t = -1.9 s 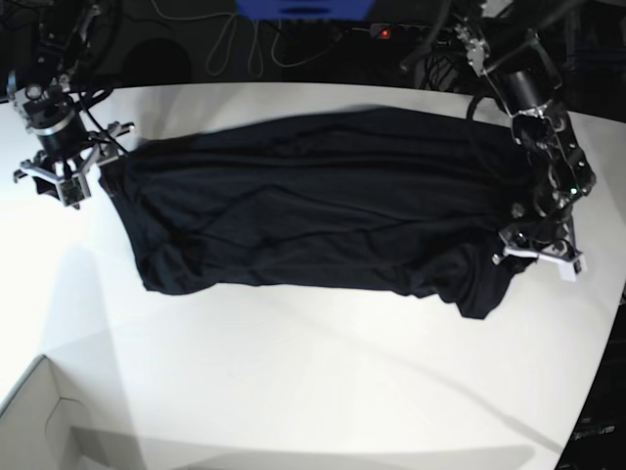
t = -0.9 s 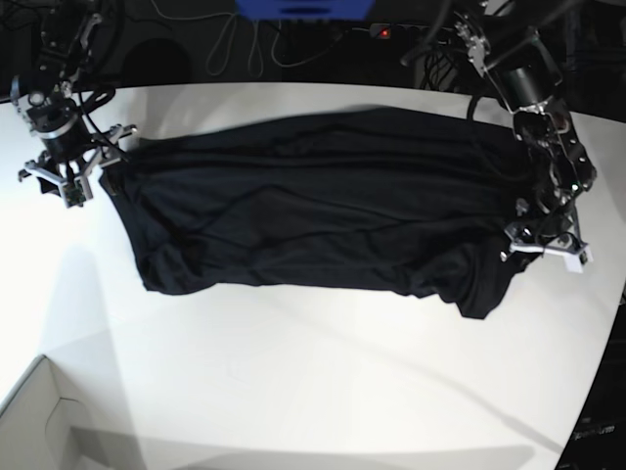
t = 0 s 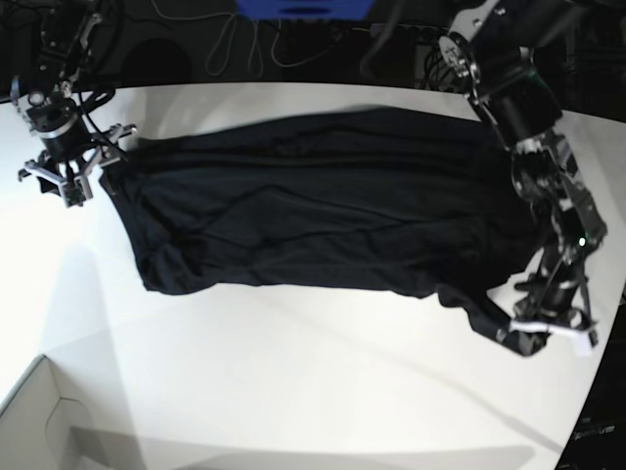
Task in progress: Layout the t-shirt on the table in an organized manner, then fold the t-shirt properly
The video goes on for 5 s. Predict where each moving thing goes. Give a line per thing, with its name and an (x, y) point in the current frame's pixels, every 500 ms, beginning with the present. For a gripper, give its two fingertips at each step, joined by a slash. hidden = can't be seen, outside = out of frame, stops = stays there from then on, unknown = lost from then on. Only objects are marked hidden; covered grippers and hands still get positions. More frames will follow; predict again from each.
black long-sleeved t-shirt: (333, 205) (345, 218) (355, 234) stops
robot's left gripper: (525, 354)/(524, 355) (498, 434)/(497, 435) (523, 465)/(522, 466) (533, 432)/(527, 438) (566, 355)/(537, 381) (544, 250)/(512, 271) (528, 257)/(511, 269) (519, 273)/(519, 273) (529, 253)/(512, 265) (521, 250)/(508, 260) (521, 257)/(512, 264)
robot's right gripper: (108, 191)/(78, 201) (89, 200)/(59, 209) (89, 200)/(59, 208) (92, 200)/(61, 209) (109, 209)/(78, 220) (126, 211)/(95, 223) stops

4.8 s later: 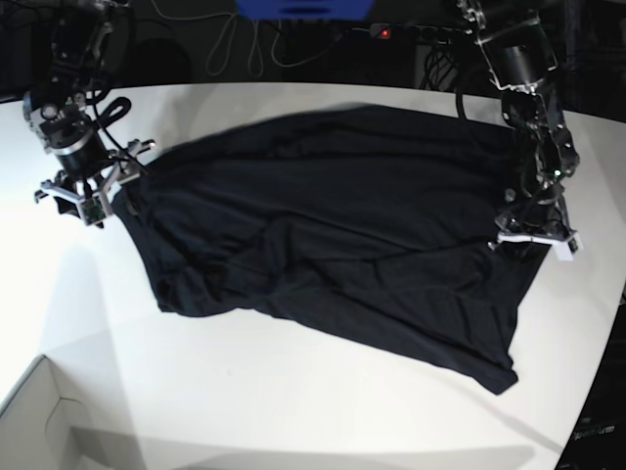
robot's left gripper: (519, 252)/(510, 259) (516, 269)/(516, 269) (536, 251)/(521, 264) (529, 242)/(513, 256) (525, 251)/(515, 260) (508, 259)/(507, 260) (520, 308)/(519, 309) (514, 306)/(513, 307) (543, 254)/(536, 259) (546, 250)/(534, 260) (552, 214)/(542, 225)
robot's right gripper: (129, 211)/(98, 223) (129, 211)/(98, 223) (129, 211)/(98, 223) (129, 211)/(98, 222) (129, 211)/(98, 222) (129, 211)/(98, 222) (129, 210)/(98, 222) (131, 196)/(101, 208) stops

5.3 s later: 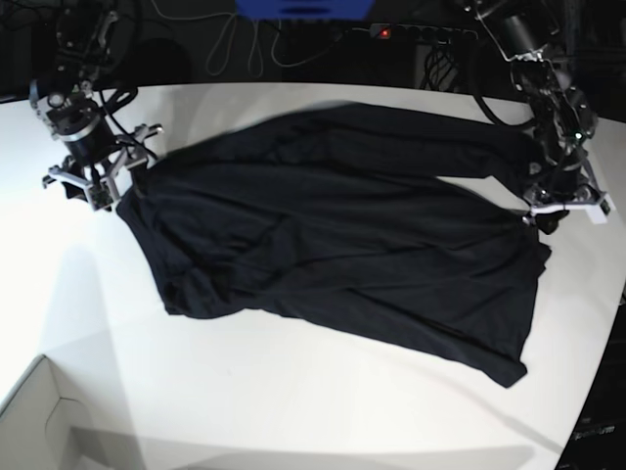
black long-sleeved t-shirt: (356, 233) (356, 233) (356, 233) (356, 233) (356, 233) (356, 242) stops
robot's left gripper: (555, 223)/(545, 235) (543, 225)/(533, 236) (539, 230)/(537, 232) (557, 256)/(556, 256) (531, 309)/(530, 309) outside outside (525, 429)/(507, 445) (579, 256)/(565, 272) (566, 251)/(554, 267) (544, 275)/(533, 287)
robot's right gripper: (136, 195)/(105, 207) (136, 195)/(105, 207) (136, 195)/(105, 207) (136, 195)/(105, 207) (135, 195)/(104, 207) (105, 188)/(75, 198) (94, 180)/(63, 189) (103, 172)/(71, 180) (103, 173)/(72, 181) (110, 171)/(79, 178) (109, 170)/(78, 177)

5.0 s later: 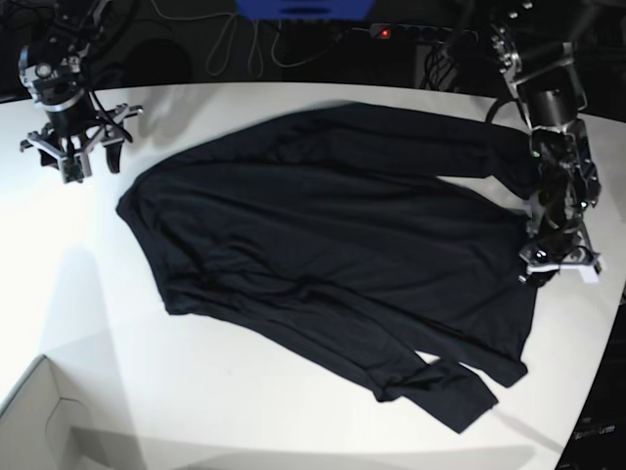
black long-sleeved t-shirt: (357, 245) (357, 245) (357, 245) (357, 245) (357, 245) (357, 245) (364, 243) (389, 225) (389, 224) (389, 223) (384, 220)
robot's left gripper: (544, 275)/(533, 287) (552, 283)/(542, 295) (559, 274)/(549, 286) (553, 263)/(544, 275) (552, 264)/(544, 275) (547, 270)/(547, 270) (593, 240)/(593, 241) (613, 204)/(613, 204) (606, 185)/(606, 186) (602, 174)/(602, 175) (622, 179)/(620, 185)
robot's right gripper: (109, 170)/(78, 177) (109, 172)/(78, 179) (112, 167)/(81, 174) (110, 166)/(80, 173) (110, 166)/(80, 173) (111, 166)/(80, 172) (111, 167)/(80, 174) (133, 168)/(101, 178) (189, 208)/(150, 222) (202, 240)/(170, 251) (167, 218)/(165, 219)

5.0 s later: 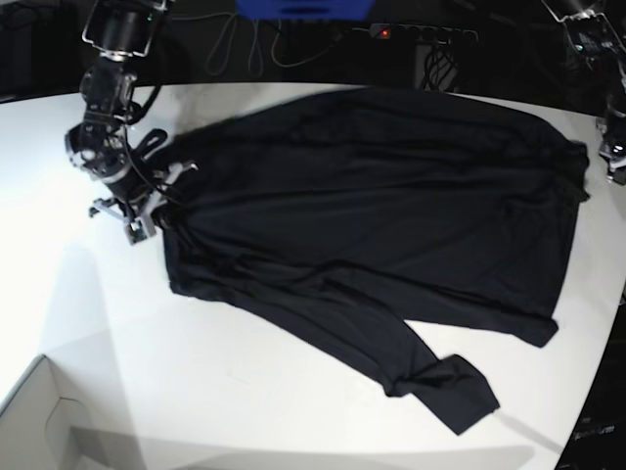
black long-sleeved t-shirt: (384, 220) (372, 215) (363, 212) (360, 211) (360, 211) (360, 211) (360, 215) (361, 218) (363, 218) stops
robot's left gripper: (622, 179)/(620, 185) (622, 259)/(615, 270) (535, 262)/(526, 272) (545, 242)/(535, 251) (547, 242)/(538, 251) (548, 242)/(539, 250) (548, 241)/(539, 250) (548, 241)/(539, 249) (549, 240)/(540, 249) (558, 235)/(549, 244) (577, 288)/(567, 297)
robot's right gripper: (167, 218)/(165, 219) (150, 187)/(147, 188) (145, 216)/(120, 228) (239, 252)/(209, 273) (315, 247)/(292, 273) (311, 260)/(294, 279) (302, 293)/(299, 297) (289, 326)/(285, 330) (291, 327)/(267, 351) (236, 315)/(206, 338) (189, 291)/(187, 292)

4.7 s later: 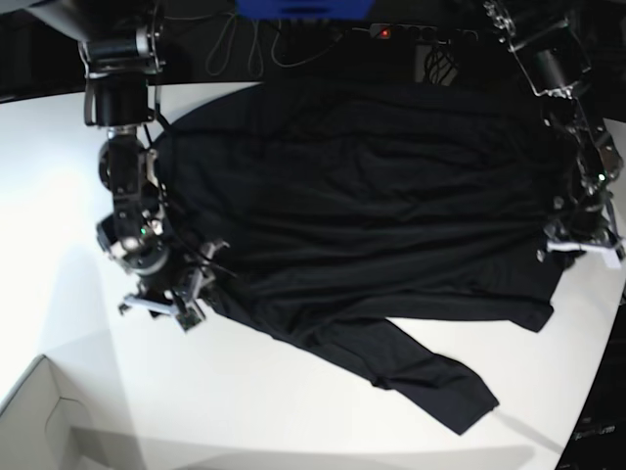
black long-sleeved t-shirt: (368, 218) (367, 218) (365, 218) (364, 217) (362, 216) (358, 219) (354, 221) (350, 223) (351, 225) (347, 226) (345, 226)
robot's left gripper: (570, 257)/(559, 266) (555, 288)/(545, 298) (535, 306)/(523, 314) (523, 370)/(511, 378) (522, 310)/(510, 318) (536, 303)/(524, 310) (539, 302)/(527, 309) (550, 312)/(538, 319) (533, 304)/(520, 309) (537, 311)/(524, 316) (538, 321)/(525, 326)
robot's right gripper: (207, 306)/(186, 319) (188, 290)/(182, 294) (191, 282)/(185, 285) (182, 257)/(176, 260) (164, 265)/(158, 268) (188, 278)/(182, 281) (171, 324)/(160, 328) (107, 360)/(90, 362) (181, 281)/(180, 281) (150, 304)/(149, 304) (127, 304)/(125, 305)

